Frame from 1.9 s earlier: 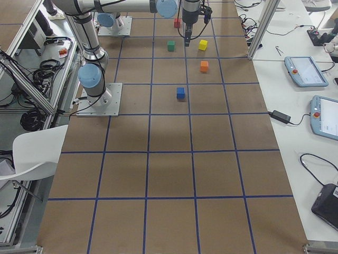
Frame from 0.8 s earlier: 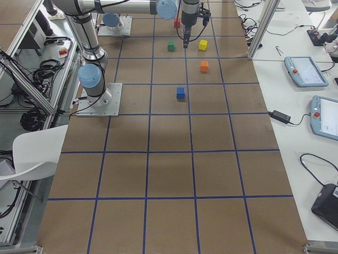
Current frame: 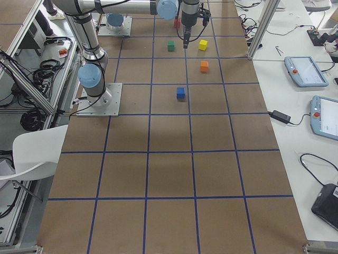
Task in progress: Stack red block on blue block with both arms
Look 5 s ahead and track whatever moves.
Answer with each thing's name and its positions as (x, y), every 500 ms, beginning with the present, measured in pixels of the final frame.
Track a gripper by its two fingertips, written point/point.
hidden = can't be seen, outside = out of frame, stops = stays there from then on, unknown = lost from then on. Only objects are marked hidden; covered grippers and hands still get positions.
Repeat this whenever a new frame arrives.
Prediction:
red block: (177, 23) (177, 23) hidden hidden hidden (182, 48) (180, 52) (178, 57) (176, 62) stops
robot's left gripper: (176, 14)/(176, 20) (176, 19)/(175, 25) (177, 20)/(177, 23) (183, 17)/(182, 22) (185, 29)/(185, 33) (180, 44)/(181, 48) (178, 54)/(178, 58) (177, 58)/(177, 63) (180, 47)/(180, 55) (187, 19)/(188, 27) outside/(187, 2)
robot's right gripper: (187, 37)/(185, 48) (187, 37)/(185, 48) (187, 37)/(185, 48) (187, 38)/(185, 48) (187, 38)/(186, 49) (186, 38)/(185, 49) (186, 38)/(185, 49) (186, 38)/(186, 49) (186, 38)/(185, 49) (180, 42)/(176, 52) (178, 46)/(173, 55)

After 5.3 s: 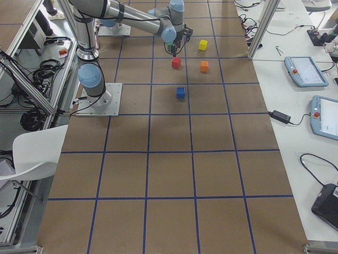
red block: (176, 63) (176, 63) (176, 63) (177, 65) (180, 74) (183, 82) (184, 86) (183, 86) stops
robot's right gripper: (178, 48)/(174, 56) (182, 52)/(178, 60) (180, 56)/(175, 64) (178, 60)/(175, 66) (181, 63)/(180, 68) (186, 75)/(184, 80) (184, 84)/(183, 90) (182, 83)/(181, 89) stops

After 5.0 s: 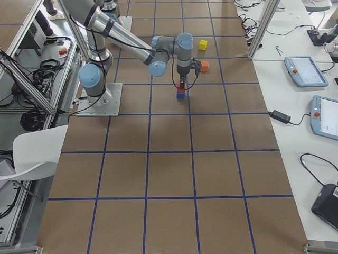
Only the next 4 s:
robot's right gripper: (183, 81)/(182, 89) (185, 79)/(185, 89) (187, 57)/(186, 67) (184, 39)/(183, 49) (188, 35)/(187, 45) (191, 35)/(189, 45) stops

